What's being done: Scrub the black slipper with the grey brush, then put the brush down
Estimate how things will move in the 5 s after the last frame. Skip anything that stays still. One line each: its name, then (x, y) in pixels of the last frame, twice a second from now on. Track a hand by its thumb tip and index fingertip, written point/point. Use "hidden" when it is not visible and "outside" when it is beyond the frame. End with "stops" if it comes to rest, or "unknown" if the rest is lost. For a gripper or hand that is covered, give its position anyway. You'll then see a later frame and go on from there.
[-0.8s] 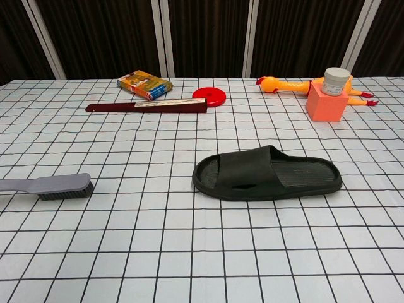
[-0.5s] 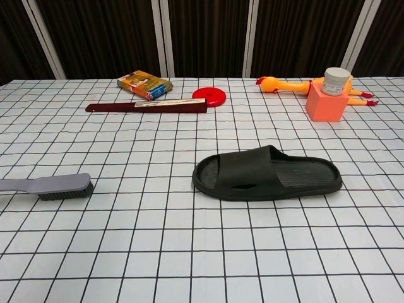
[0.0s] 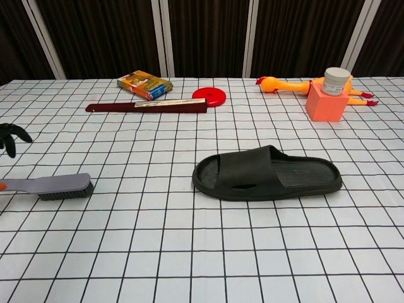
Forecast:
grey brush: (43, 187) (43, 187) (43, 187) (43, 187) (44, 186) (44, 184) (51, 171) (89, 151) (145, 131) (160, 131) (179, 145)
left robot hand: (6, 186)/(31, 141) (23, 192)/(46, 146) (39, 197)/(61, 155) (49, 200)/(70, 165) (53, 198)/(69, 168) (55, 194)/(66, 167) (66, 178)/(73, 152) (106, 154)/(111, 131) (162, 132)/(166, 112) (181, 134)/(183, 114) (201, 150)/(203, 129)
right robot hand: outside outside outside outside outside outside outside outside (352, 214)/(295, 167) (296, 198)/(244, 163) (284, 205)/(243, 175)

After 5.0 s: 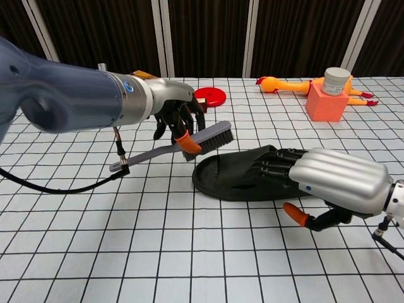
grey brush: (179, 145) (188, 153) (209, 155) (199, 158) (195, 157) (201, 153) (194, 156) (169, 156) (146, 154) (80, 173) (81, 190)
black slipper: (266, 175) (263, 175) (261, 179) stops
left robot hand: (201, 150)/(203, 129) (211, 157)/(213, 136) (232, 158)/(230, 139) (223, 163)/(222, 142) (219, 162)/(218, 142) (225, 159)/(224, 138) (219, 163)/(219, 141) (194, 164)/(197, 143) (173, 163)/(181, 139) (104, 186)/(122, 164) (91, 206)/(130, 170)
right robot hand: (284, 205)/(243, 175) (280, 213)/(237, 186) (281, 226)/(240, 193) (280, 226)/(239, 193) (281, 227)/(239, 195) (283, 229)/(240, 198) (285, 228)/(240, 200) (292, 216)/(246, 186) (321, 172)/(278, 132) outside outside

